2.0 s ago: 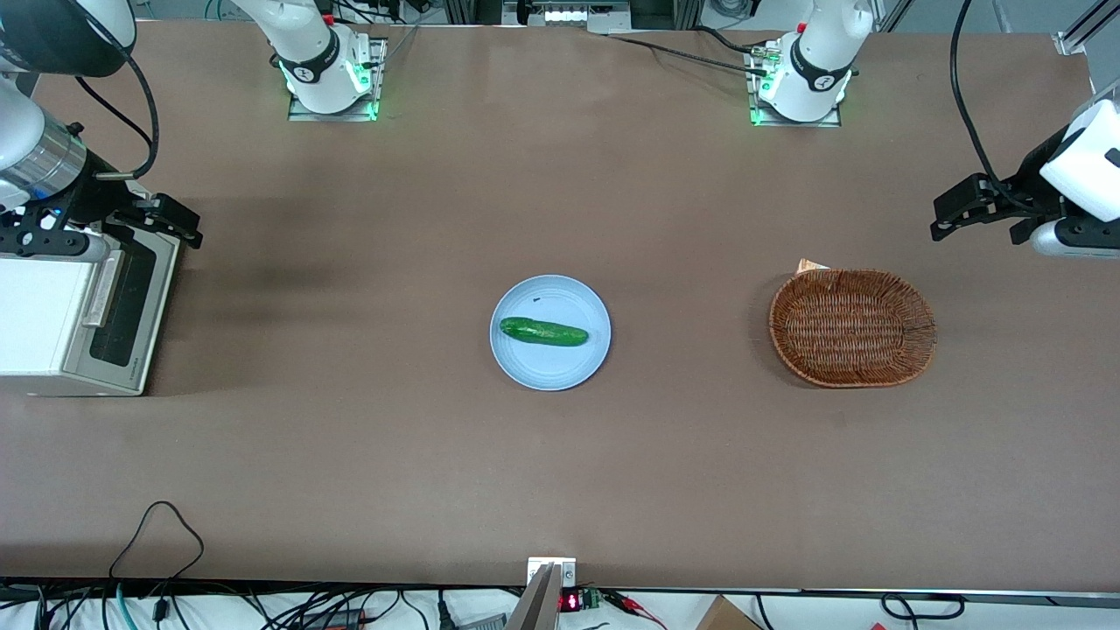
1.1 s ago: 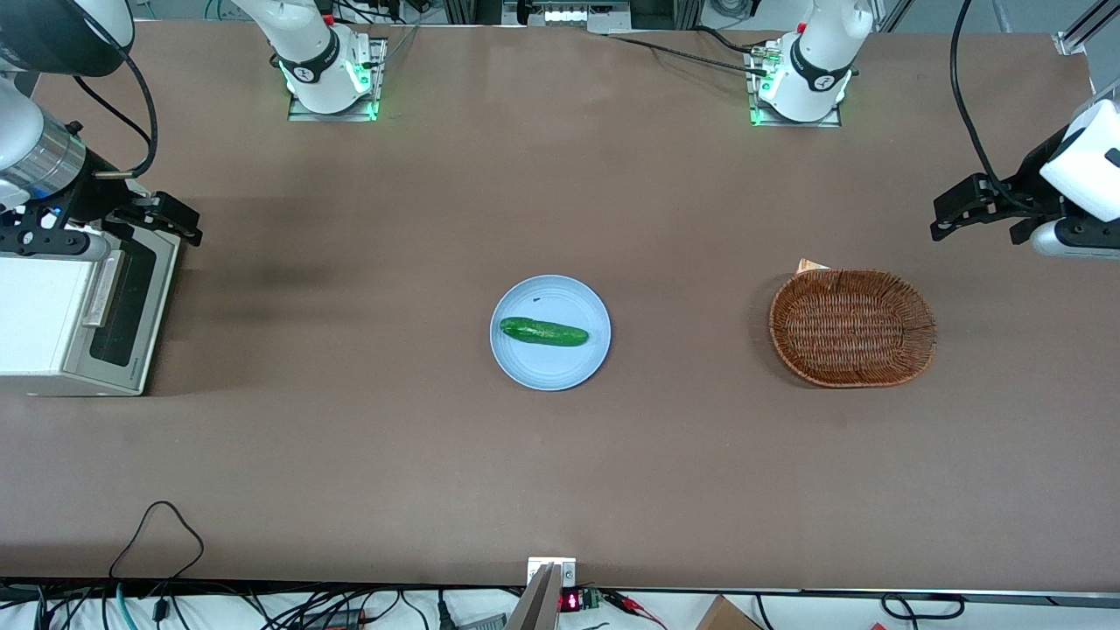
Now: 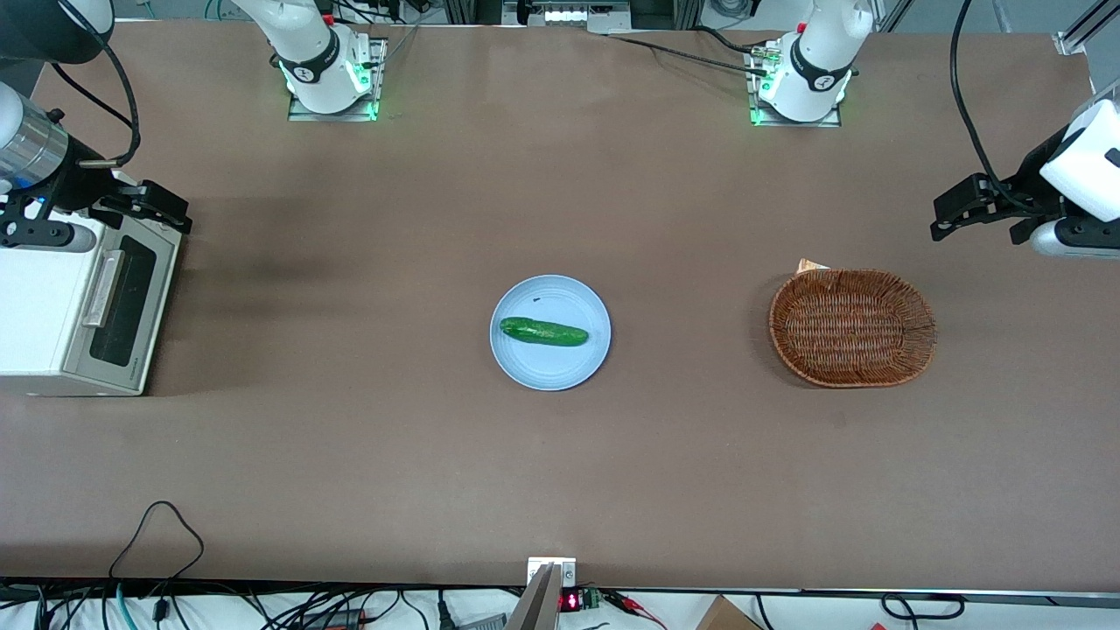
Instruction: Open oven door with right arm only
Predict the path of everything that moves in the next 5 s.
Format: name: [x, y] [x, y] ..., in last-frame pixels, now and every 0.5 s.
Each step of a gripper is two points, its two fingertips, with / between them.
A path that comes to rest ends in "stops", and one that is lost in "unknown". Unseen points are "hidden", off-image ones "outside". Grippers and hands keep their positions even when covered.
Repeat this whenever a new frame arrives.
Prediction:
toaster oven door: [123, 306] [123, 306] [123, 306] [123, 306] [123, 306] [123, 306] [123, 306] [124, 306] [126, 306] [139, 307] [153, 308]
gripper: [123, 224]/[186, 228] [144, 224]/[180, 227] [165, 226]/[167, 226] [137, 223]/[137, 223] [79, 238]/[80, 238] [83, 271]/[84, 272] [89, 280]/[90, 280] [99, 284]/[100, 284] [104, 287]/[105, 287] [132, 291]/[132, 291] [178, 301]/[179, 301]

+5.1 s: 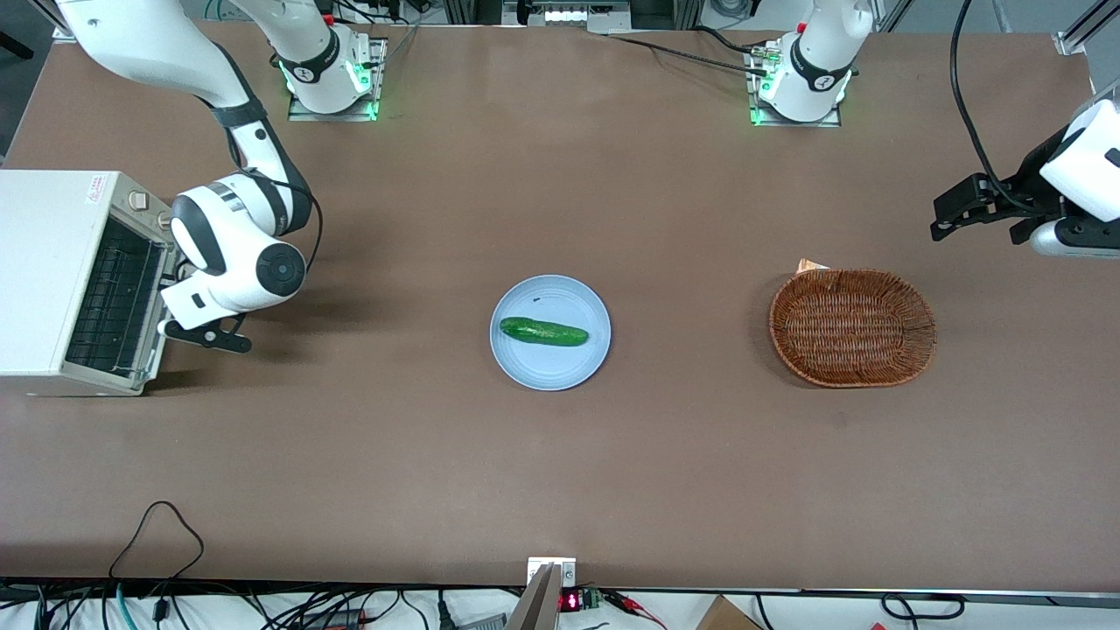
toaster oven door: [156, 308] [166, 310] [177, 312] [185, 314] [190, 316] stops
gripper: [185, 302]/[185, 302] [206, 308]/[207, 308] [221, 313]/[222, 314] [230, 317]/[230, 317] [239, 321]/[239, 321] [241, 322]/[241, 322] [248, 320]/[249, 320] [261, 327]/[261, 327] [249, 313]/[250, 313] [204, 292]/[239, 300] [138, 270]/[196, 281]

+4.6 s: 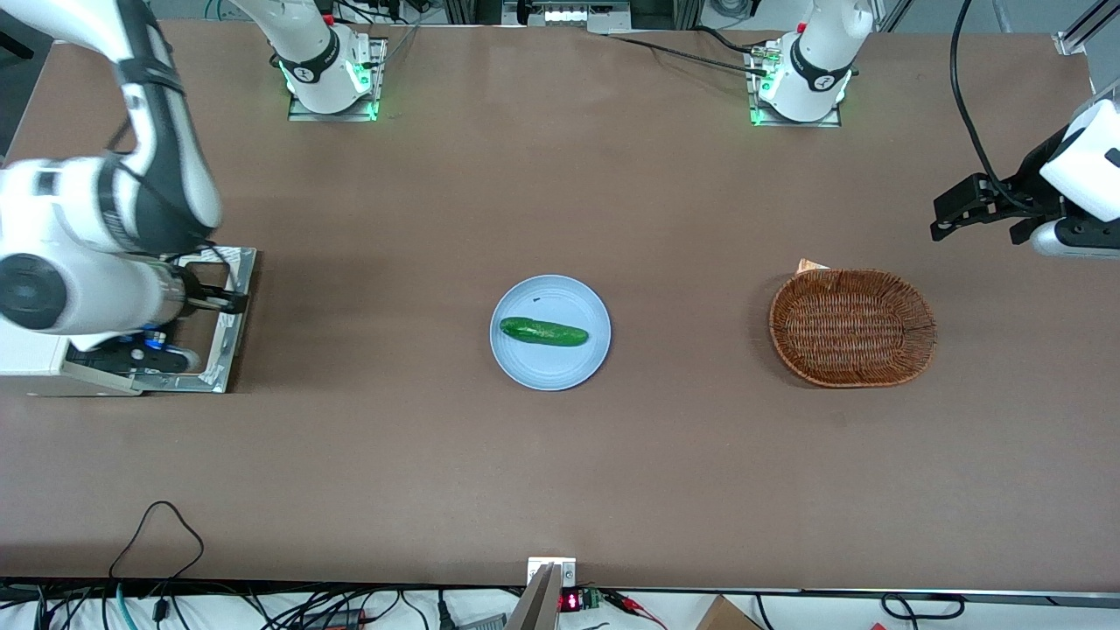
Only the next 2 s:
gripper: [197, 289]/[238, 299] [138, 271]/[195, 281] [126, 302]/[187, 307] [97, 265]/[161, 266] [122, 243]/[185, 241]

